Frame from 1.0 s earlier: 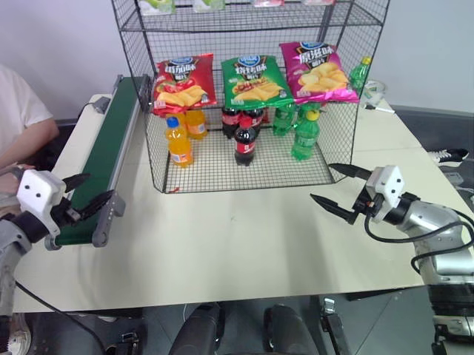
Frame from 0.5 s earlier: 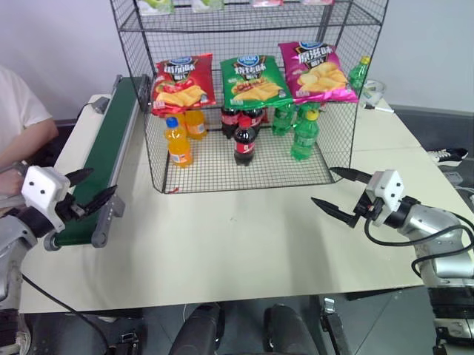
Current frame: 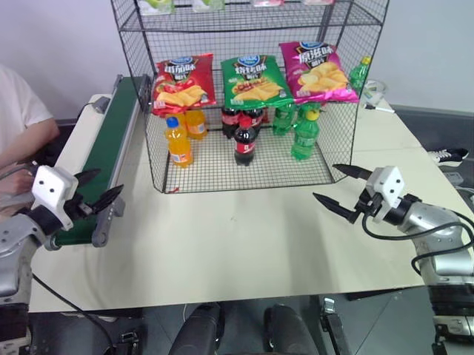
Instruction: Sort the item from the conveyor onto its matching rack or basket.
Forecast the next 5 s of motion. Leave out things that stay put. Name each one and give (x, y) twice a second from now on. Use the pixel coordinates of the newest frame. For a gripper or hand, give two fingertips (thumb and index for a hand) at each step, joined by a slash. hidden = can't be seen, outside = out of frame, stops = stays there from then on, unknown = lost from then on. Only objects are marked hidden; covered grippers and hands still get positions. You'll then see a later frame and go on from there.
red chip bag: (184, 84) (184, 84) (188, 81) (166, 75) (95, 56) (111, 75) (127, 93) (122, 104) (120, 115) (118, 129) (110, 146)
left gripper: (101, 170)/(124, 185) (103, 168)/(126, 183) (105, 169)/(127, 185) (106, 172)/(128, 187) (109, 177)/(131, 192) (107, 180)/(130, 195) (106, 182)/(128, 197) (78, 192)/(103, 216) (52, 221)/(74, 241) (39, 237)/(59, 253) (43, 234)/(63, 249)
right gripper: (333, 165)/(313, 193) (335, 171)/(315, 198) (337, 170)/(317, 197) (335, 168)/(315, 195) (332, 165)/(311, 193) (326, 163)/(307, 192) (321, 161)/(303, 192) (285, 191)/(279, 227) (275, 197)/(270, 232) (270, 197)/(267, 233) (269, 196)/(265, 232)
human hand: (27, 169)/(38, 174) (24, 163)/(36, 167) (105, 79)/(127, 79) (151, 72)/(162, 75) (77, 40)/(78, 34) (47, 71)/(53, 70) (18, 103)/(28, 106) (30, 155)/(40, 156) (34, 157)/(45, 156) stops

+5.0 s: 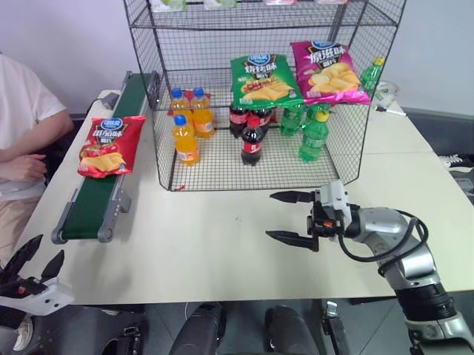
red chip bag: (110, 146) (103, 165) (96, 184) (89, 202) (83, 220) (102, 183) (127, 142) (174, 89) (171, 81) (176, 81) (177, 85)
left gripper: (43, 234)/(63, 249) (49, 232)/(69, 247) (57, 229)/(75, 244) (63, 225)/(78, 240) (69, 221)/(80, 236) (97, 185)/(99, 192) (122, 136)/(124, 146) (168, 85)/(168, 96) (172, 81)/(174, 88) (179, 83)/(181, 89) (173, 79)/(182, 99)
right gripper: (269, 196)/(265, 232) (269, 193)/(265, 230) (270, 192)/(264, 228) (270, 191)/(264, 228) (270, 191)/(264, 227) (281, 169)/(268, 203) (294, 142)/(273, 172) (305, 125)/(277, 153) (304, 128)/(275, 155) (303, 129)/(275, 156) (300, 132)/(273, 160)

